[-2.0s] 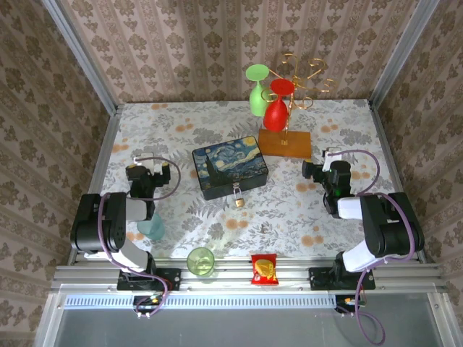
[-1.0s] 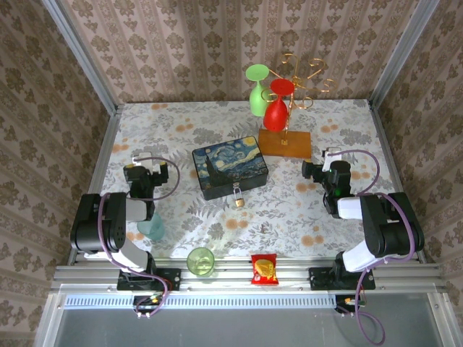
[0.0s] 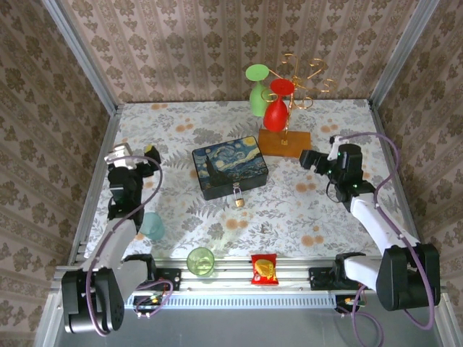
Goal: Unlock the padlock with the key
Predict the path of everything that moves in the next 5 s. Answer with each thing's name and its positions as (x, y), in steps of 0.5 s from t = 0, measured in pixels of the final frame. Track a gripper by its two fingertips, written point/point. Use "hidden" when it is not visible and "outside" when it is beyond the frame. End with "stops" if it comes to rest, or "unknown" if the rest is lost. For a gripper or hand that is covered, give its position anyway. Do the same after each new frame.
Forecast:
robot's left gripper: (124, 154)/(150, 146) (201, 174)/(224, 178) (212, 189)/(234, 191) (210, 194)/(230, 195) (211, 193)/(231, 193) (211, 195)/(231, 195) (217, 197)/(238, 197) (217, 196)/(237, 196) (218, 196)/(238, 196) (219, 199)/(239, 199) (240, 196)/(255, 192)
robot's right gripper: (305, 152)/(328, 156) (263, 206)/(281, 204) (258, 230)/(270, 227) (257, 231)/(266, 228) (257, 233)/(265, 230) (262, 231)/(265, 231) (268, 230)/(276, 227) (267, 229)/(279, 227) (267, 228)/(276, 226) (268, 224)/(269, 224) (263, 217)/(264, 217)

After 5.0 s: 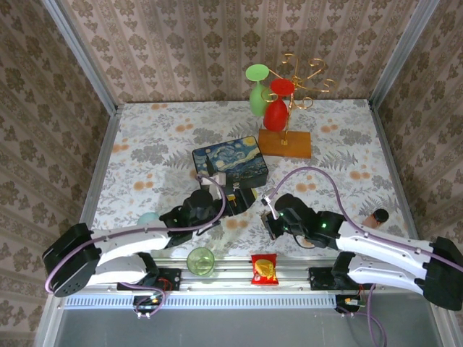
small silver key: hidden hidden hidden hidden hidden hidden hidden hidden (250, 190) (252, 191) (261, 196)
robot's left gripper: (240, 197)/(255, 192) (244, 193)/(251, 185) (251, 201)/(255, 197) (253, 199)/(253, 199) (252, 186)/(252, 186) (251, 182)/(251, 182) (251, 177)/(251, 177) (252, 177)/(252, 177) (252, 177)/(253, 177) (254, 178)/(254, 178) (237, 179)/(247, 179)
robot's right gripper: (263, 217)/(264, 217) (253, 210)/(253, 210) (251, 210)/(251, 209) (251, 216)/(256, 208) (247, 200)/(258, 191) (250, 196)/(252, 192) (249, 194)/(250, 190) (249, 193)/(249, 191) (251, 193)/(251, 192) (254, 194)/(254, 193) (264, 198)/(264, 198)

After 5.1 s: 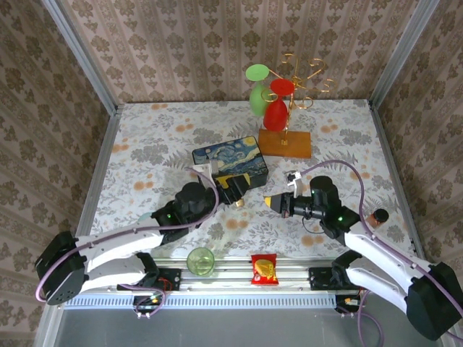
small silver key: (263, 197) (271, 206) (271, 206) (271, 207) (270, 207) (268, 208) (267, 209) (261, 210) (253, 210) (248, 208) (248, 204)
robot's left gripper: (233, 177)/(247, 176) (227, 201)/(244, 200) (237, 195)/(249, 195) (237, 198)/(244, 197) (237, 197)/(242, 197) (239, 199)/(245, 198) (241, 200)/(247, 199) (243, 199)/(245, 199) (241, 199)/(242, 199) stops
robot's right gripper: (266, 199)/(267, 199) (274, 207)/(274, 207) (274, 209)/(275, 208) (273, 209)/(273, 209) (272, 209)/(273, 209) (271, 210)/(271, 210) (270, 211)/(270, 211) (267, 214)/(268, 214) (255, 212)/(255, 212) (251, 211)/(251, 211) (251, 205)/(252, 205)

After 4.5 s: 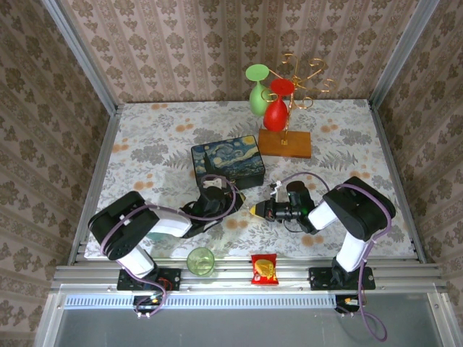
small silver key: (248, 208) (248, 204) (249, 200) (251, 197) (252, 198) (254, 198) (255, 196) (261, 202) (268, 215) (269, 210) (271, 197)
robot's left gripper: (241, 198)/(242, 197) (241, 197)/(242, 197) (242, 195)/(243, 194) (245, 194)/(245, 193) (245, 195)/(246, 195) (246, 194)/(247, 194) (248, 196)/(249, 196) (246, 197)/(246, 197) (247, 196)/(248, 196) (244, 204)/(252, 201) (251, 195)/(258, 189)
robot's right gripper: (251, 211)/(251, 211) (251, 205)/(252, 205) (251, 203)/(251, 203) (254, 198)/(254, 198) (254, 202)/(254, 202) (257, 200)/(257, 200) (259, 197)/(259, 197) (265, 203)/(265, 203) (269, 211)/(269, 211) (271, 208)/(271, 208) (273, 197)/(273, 197)

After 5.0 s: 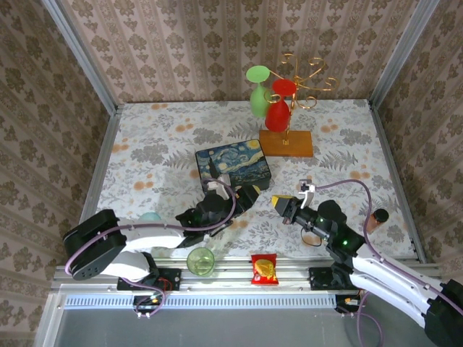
robot's left gripper: (251, 195)/(258, 189) (266, 194)/(269, 184) (269, 195)/(270, 183) (268, 189)/(268, 184) (268, 189)/(268, 188) (266, 188)/(266, 188) (273, 178)/(273, 179) stops
robot's right gripper: (273, 197)/(273, 197) (273, 193)/(273, 193) (267, 194)/(268, 194) (273, 198)/(273, 197) (274, 199)/(274, 199) (273, 200)/(284, 197) (273, 193)/(274, 191) (269, 195)/(269, 193) stops

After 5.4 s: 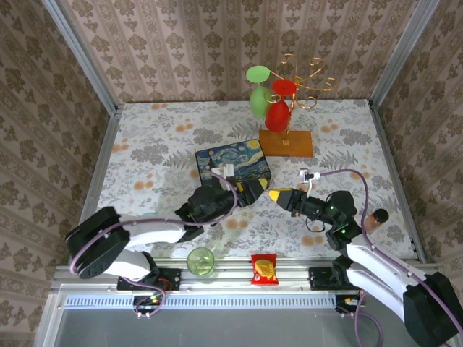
Starry Night tin box: (233, 170) (233, 170) (233, 170) (233, 170) (233, 170) (233, 170) (234, 168) (237, 162) stops
small silver key: (268, 191) (273, 198) (276, 200) (277, 201) (278, 203) (271, 204) (264, 203) (263, 197) stops
robot's left gripper: (256, 182)/(266, 181) (234, 187)/(255, 184) (234, 203)/(248, 198) (237, 204)/(248, 197) (244, 200)/(250, 197) (250, 199)/(252, 198) (253, 200)/(254, 199) (256, 194)/(257, 193) (252, 193)/(253, 192) (252, 191)/(253, 190) (254, 189)/(254, 188)
robot's right gripper: (270, 192)/(270, 191) (277, 199)/(277, 199) (279, 200)/(279, 200) (281, 202)/(281, 202) (281, 204)/(281, 204) (279, 206)/(280, 207) (267, 202)/(267, 202) (267, 196)/(267, 197) (268, 199)/(269, 199) (265, 199)/(265, 199) (266, 196)/(266, 196)

